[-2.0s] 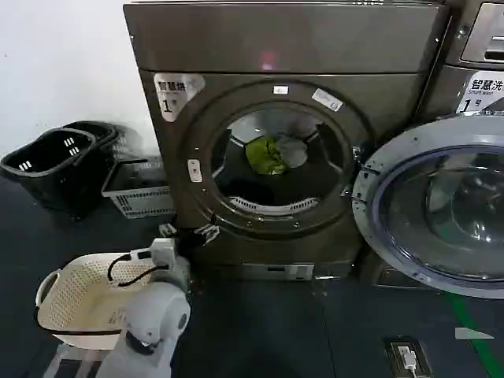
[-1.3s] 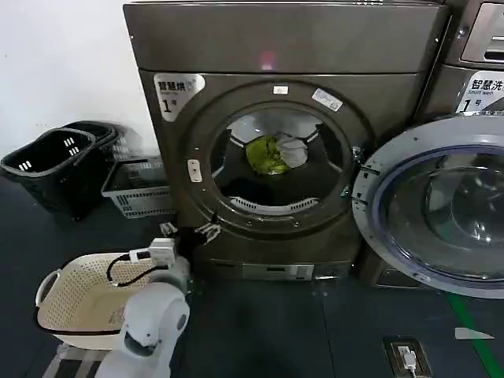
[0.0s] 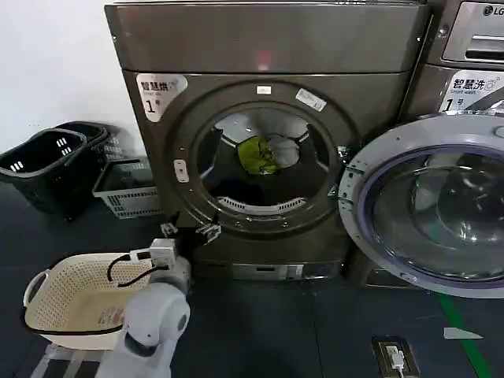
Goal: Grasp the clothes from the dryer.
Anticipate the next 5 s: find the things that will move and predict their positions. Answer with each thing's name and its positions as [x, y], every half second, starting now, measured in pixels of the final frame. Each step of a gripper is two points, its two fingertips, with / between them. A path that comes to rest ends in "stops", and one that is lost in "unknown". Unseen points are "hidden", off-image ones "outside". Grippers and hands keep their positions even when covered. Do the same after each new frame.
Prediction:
dark garment: [239, 193] [231, 193] [221, 194] [209, 194] [206, 195] [206, 195] [205, 196] [203, 200] [201, 205] [199, 213] [197, 223]

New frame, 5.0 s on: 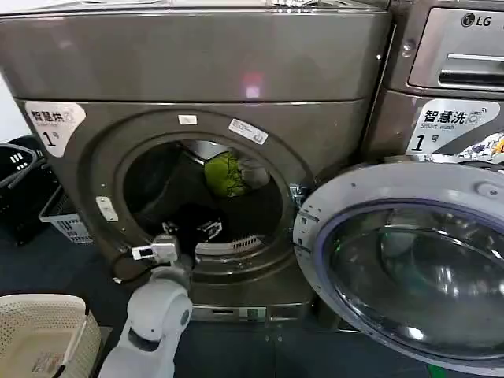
robot's left gripper: [187, 208]/[216, 207] [196, 194]/[223, 194] [207, 176]/[232, 176] [212, 163]/[235, 164] [217, 158]/[239, 162] [236, 160]/[253, 174] [245, 183]/[250, 203] [232, 201]/[227, 222] [222, 209]/[215, 228] [210, 213]/[202, 232] [212, 218]/[205, 238]

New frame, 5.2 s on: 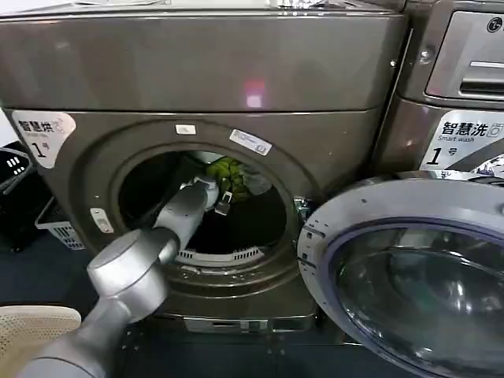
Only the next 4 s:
dark garment: [200, 232] [200, 232] [199, 233] [203, 231] [211, 228] [220, 221] [230, 212] [232, 203] [230, 202]
robot's left gripper: [212, 221]/[205, 241] [211, 239]/[211, 239] [215, 237]/[215, 237] [219, 230]/[219, 230] [233, 220]/[233, 220] [242, 204]/[242, 204] [241, 175]/[241, 175] [231, 147]/[231, 147] [218, 138]/[218, 138]

